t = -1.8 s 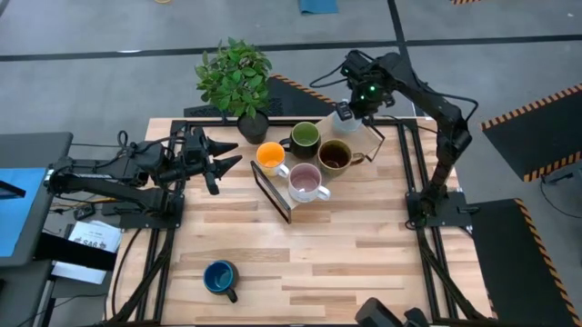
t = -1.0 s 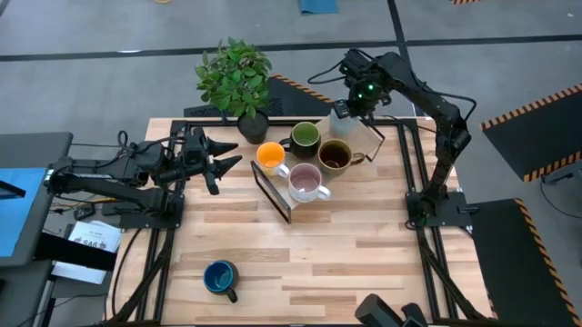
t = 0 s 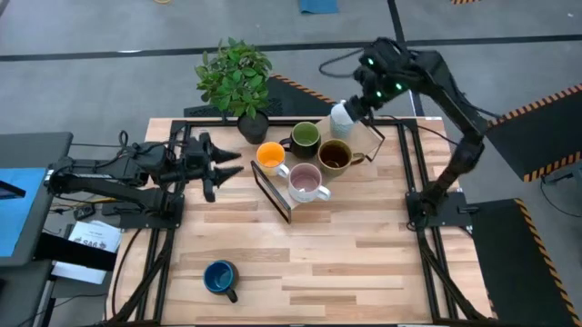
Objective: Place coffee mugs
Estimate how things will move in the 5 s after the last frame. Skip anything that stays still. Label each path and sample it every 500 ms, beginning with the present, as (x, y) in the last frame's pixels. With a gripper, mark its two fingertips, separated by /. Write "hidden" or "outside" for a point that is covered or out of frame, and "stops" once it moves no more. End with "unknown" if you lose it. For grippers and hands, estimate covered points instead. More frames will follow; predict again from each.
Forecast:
dark mug with blue interior: (221, 278) (221, 278) (221, 278) (225, 277) (259, 268) (270, 271) (288, 269) (324, 270) (344, 272) stops
robot's left gripper: (241, 155)/(243, 166) (224, 220)/(221, 230) (184, 273)/(184, 273) (207, 284)/(207, 284) (243, 262)/(243, 262) (253, 269)/(253, 269) (271, 272)/(271, 272) (306, 266)/(306, 266) (311, 258)/(311, 258) (279, 250)/(279, 250) (250, 196)/(250, 196)
robot's right gripper: (347, 112)/(355, 107) (357, 134)/(365, 125) (359, 138)/(367, 129) (359, 137)/(367, 129) (361, 137)/(368, 128) (368, 131)/(375, 122) (369, 129)/(376, 120) (369, 129)/(376, 120) (368, 133)/(375, 124) (368, 162)/(372, 153) (383, 227)/(387, 219)

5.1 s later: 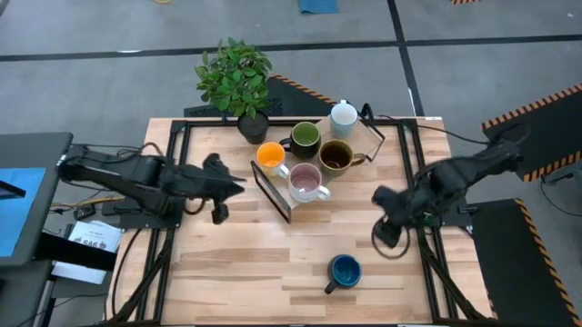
dark mug with blue interior: (344, 272) (344, 272) (344, 272) (361, 255) (377, 188) (379, 131) (373, 129) (365, 134) stops
robot's left gripper: (245, 190)/(245, 190) (238, 179)/(238, 179) stops
robot's right gripper: (378, 238)/(383, 230) (354, 260)/(363, 255) (352, 264)/(361, 258) (375, 250)/(375, 248) (380, 159)/(381, 158) (394, 127)/(395, 127) (385, 127)/(387, 127) (376, 132)/(378, 132) (374, 134)/(377, 133) (369, 126)/(376, 124) (370, 130)/(382, 126)

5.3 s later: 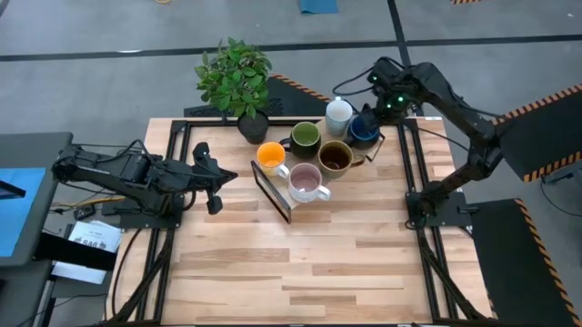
robot's left gripper: (238, 175)/(238, 175) (238, 174)/(238, 174) (238, 174)/(238, 174) (237, 173)/(237, 173) (236, 166)/(236, 166) (236, 165)/(236, 165) (228, 161)/(228, 161) (223, 170)/(223, 170) (213, 169)/(213, 169) (226, 182)/(226, 182) (214, 179)/(214, 179)
robot's right gripper: (373, 125)/(384, 121) (378, 119)/(390, 116) (385, 113)/(397, 111) (386, 108)/(386, 108) (384, 117)/(384, 117) (381, 113)/(381, 113) (377, 111)/(377, 111) (359, 129)/(359, 129) (357, 128)/(357, 128) (360, 130)/(360, 130) (362, 134)/(362, 134)

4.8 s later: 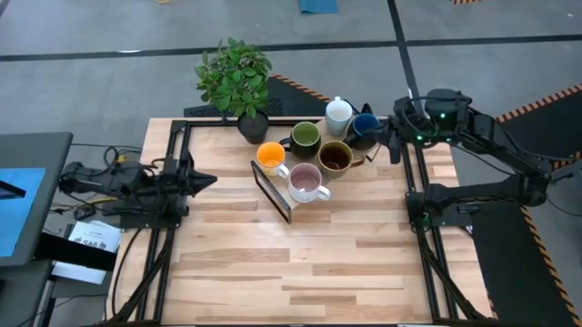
robot's left gripper: (218, 179)/(218, 179) (219, 187)/(219, 187) (217, 187)/(217, 187) (225, 187)/(225, 187) (229, 199)/(229, 199) stops
robot's right gripper: (361, 133)/(361, 133) (362, 134)/(362, 134) (362, 135)/(362, 135) (363, 137)/(363, 137) (363, 141)/(363, 141) (369, 158)/(369, 158) (368, 180)/(368, 180) (376, 186)/(376, 186) (370, 197)/(370, 197) (366, 204)/(365, 203) (365, 205)/(365, 204)

